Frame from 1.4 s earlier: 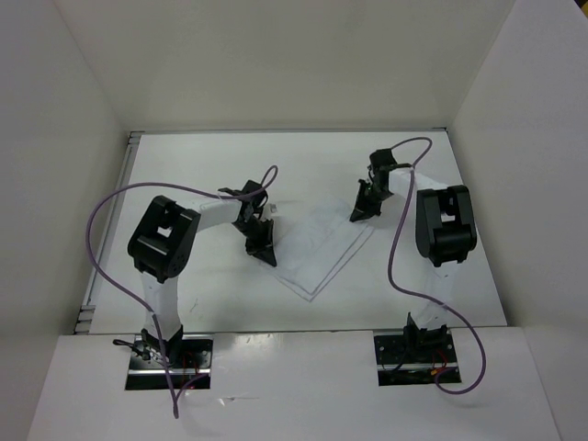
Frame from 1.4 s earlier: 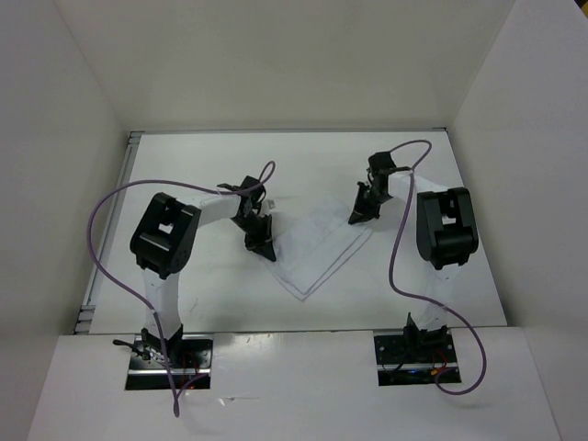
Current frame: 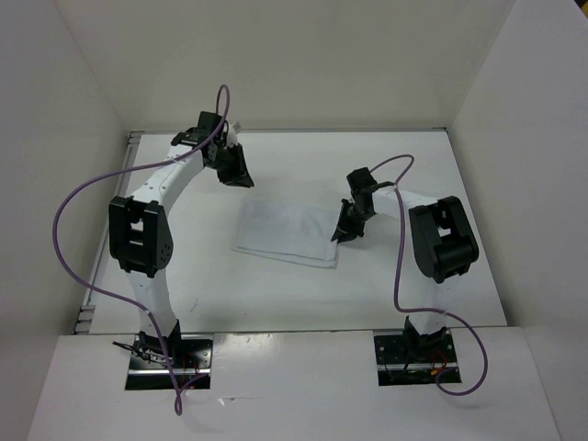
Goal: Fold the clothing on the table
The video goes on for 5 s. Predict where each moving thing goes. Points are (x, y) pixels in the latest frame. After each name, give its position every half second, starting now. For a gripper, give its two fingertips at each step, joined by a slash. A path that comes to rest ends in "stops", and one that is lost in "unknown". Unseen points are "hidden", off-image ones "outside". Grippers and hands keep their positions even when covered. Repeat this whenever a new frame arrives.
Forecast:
white cloth garment: (288, 233) (285, 233) (284, 232) (291, 232) (297, 233) stops
robot's left gripper: (251, 186)/(253, 185) (279, 195)/(280, 195) (292, 201)/(292, 201) (293, 211)/(293, 211) (320, 222)/(320, 222) (322, 226)/(325, 226) (287, 202)/(292, 201) (258, 226)/(264, 225) (270, 235)/(275, 234) stops
robot's right gripper: (334, 240)/(336, 241) (332, 240)/(332, 240) (333, 240)/(333, 240) (338, 237)/(338, 237) (333, 215)/(333, 215) (328, 210)/(328, 210) (330, 213)/(330, 213) (333, 218)/(333, 218) (312, 220)/(312, 220) (291, 224)/(291, 224) (277, 219)/(282, 220)

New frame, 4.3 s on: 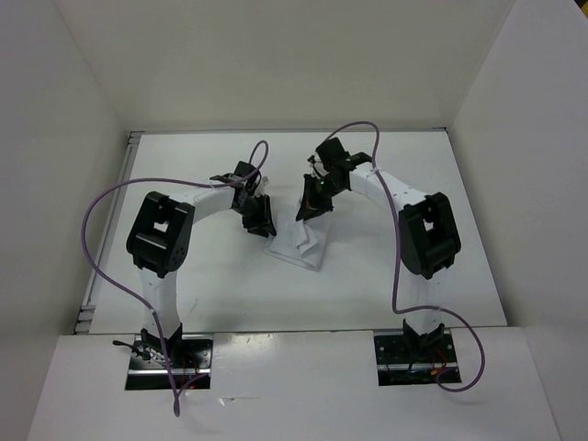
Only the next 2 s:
robot's left gripper: (270, 236)/(276, 235) (269, 238)/(275, 237) (256, 231)/(263, 229) (277, 203)/(280, 203) (272, 247)/(274, 246)
robot's right gripper: (298, 220)/(298, 220) (284, 222)/(284, 222) (271, 213)/(276, 215) (313, 201)/(313, 201) (317, 221)/(317, 221)

